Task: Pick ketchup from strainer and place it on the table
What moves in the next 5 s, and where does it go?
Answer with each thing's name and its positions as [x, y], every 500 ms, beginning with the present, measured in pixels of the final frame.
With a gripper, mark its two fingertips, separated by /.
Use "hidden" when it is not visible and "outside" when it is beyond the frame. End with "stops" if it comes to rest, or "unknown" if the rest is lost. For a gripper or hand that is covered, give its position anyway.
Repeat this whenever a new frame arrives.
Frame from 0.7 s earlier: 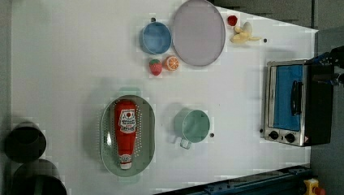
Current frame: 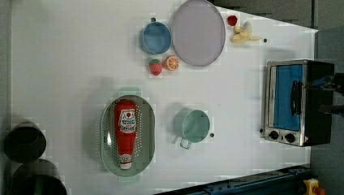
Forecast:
red ketchup bottle: [126, 131] [126, 131] [126, 131] [126, 131] [126, 131] [124, 131] [128, 133] [147, 135] [182, 116] [236, 89] [259, 86]
black robot gripper: [304, 86]/[319, 109] [218, 112]/[229, 126] [149, 130]/[156, 138] [134, 124]/[139, 129] [119, 118]/[123, 121] [111, 121]/[115, 122] [116, 122]/[121, 124] [134, 120]/[139, 122] [169, 100]/[176, 103] [225, 74]/[233, 78] [251, 73]/[260, 79]

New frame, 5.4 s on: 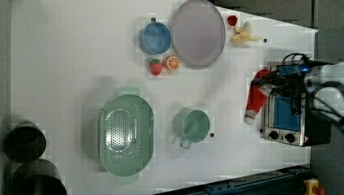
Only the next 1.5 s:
red ketchup bottle: [258, 95] [224, 106] [215, 109] [214, 109]
black robot gripper: [251, 83]/[260, 89] [221, 93]/[229, 100] [248, 81]/[258, 93] [298, 60]/[310, 79]

